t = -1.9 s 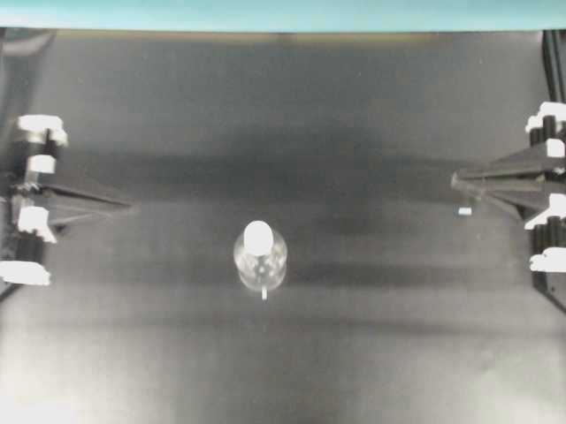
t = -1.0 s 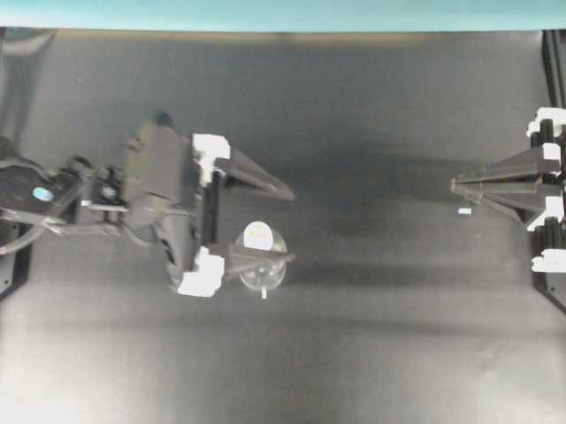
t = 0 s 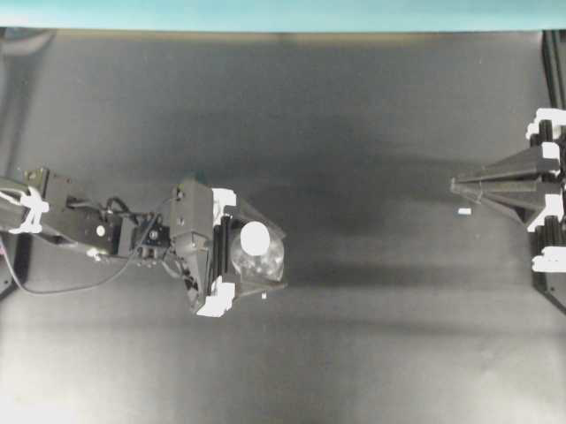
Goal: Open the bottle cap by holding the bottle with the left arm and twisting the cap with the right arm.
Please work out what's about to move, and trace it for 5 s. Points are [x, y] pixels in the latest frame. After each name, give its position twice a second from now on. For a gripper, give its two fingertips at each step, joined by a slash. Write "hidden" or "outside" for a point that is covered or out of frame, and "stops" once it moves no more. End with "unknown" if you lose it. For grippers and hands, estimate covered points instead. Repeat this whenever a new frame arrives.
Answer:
white bottle cap: [255, 238] [245, 236] [249, 237] [249, 238] [250, 238] [251, 239] [253, 241] [254, 246] [257, 251] [260, 249] [260, 246]
robot's left gripper: [285, 235]/[285, 291] [272, 241]/[272, 295] [272, 245]/[272, 291] [272, 246]/[271, 292] [273, 247]/[272, 293] [273, 247]/[272, 293] [274, 247]/[273, 294] [273, 249]/[272, 295] [273, 253]/[271, 299] stops
robot's right gripper: [462, 189]/[462, 181] [449, 209]/[449, 196] [398, 254]/[409, 199] [298, 246]/[334, 196] [235, 254]/[277, 207] [231, 257]/[267, 218] [246, 249]/[264, 224] [260, 257]/[254, 226] [267, 263]/[248, 235] [273, 263]/[256, 234] [272, 266]/[246, 208]

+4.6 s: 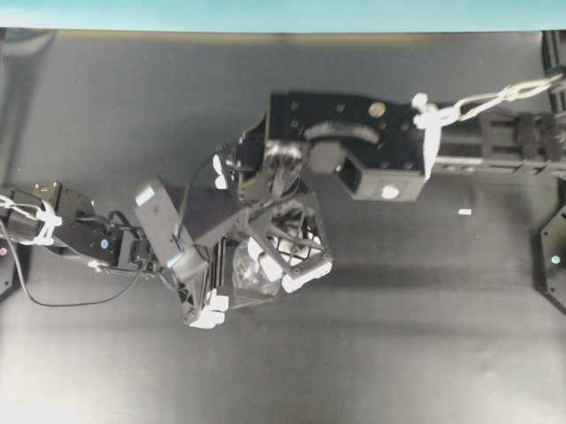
robot's right gripper: [277, 264]/[258, 231] [275, 264]/[254, 202] [269, 241]/[305, 184] [241, 265]/[287, 219] [244, 261]/[290, 219] [256, 260]/[279, 238] [266, 265]/[275, 235] [281, 266]/[266, 237] [285, 262]/[264, 237] [289, 263]/[268, 237] [292, 265]/[273, 238]

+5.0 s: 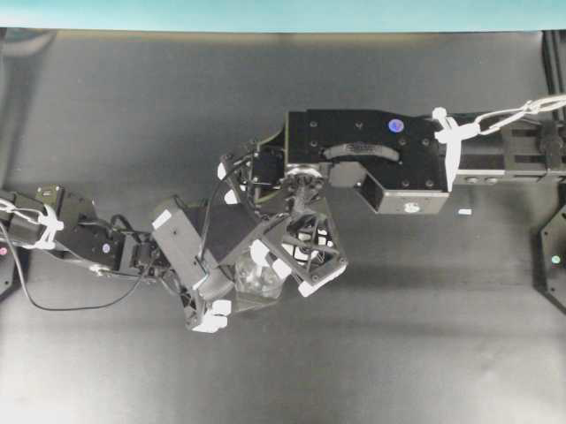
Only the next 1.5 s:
robot's right gripper: [292, 265]/[273, 238] [299, 276]/[264, 223] [334, 255]/[308, 189] [337, 252]/[321, 179]

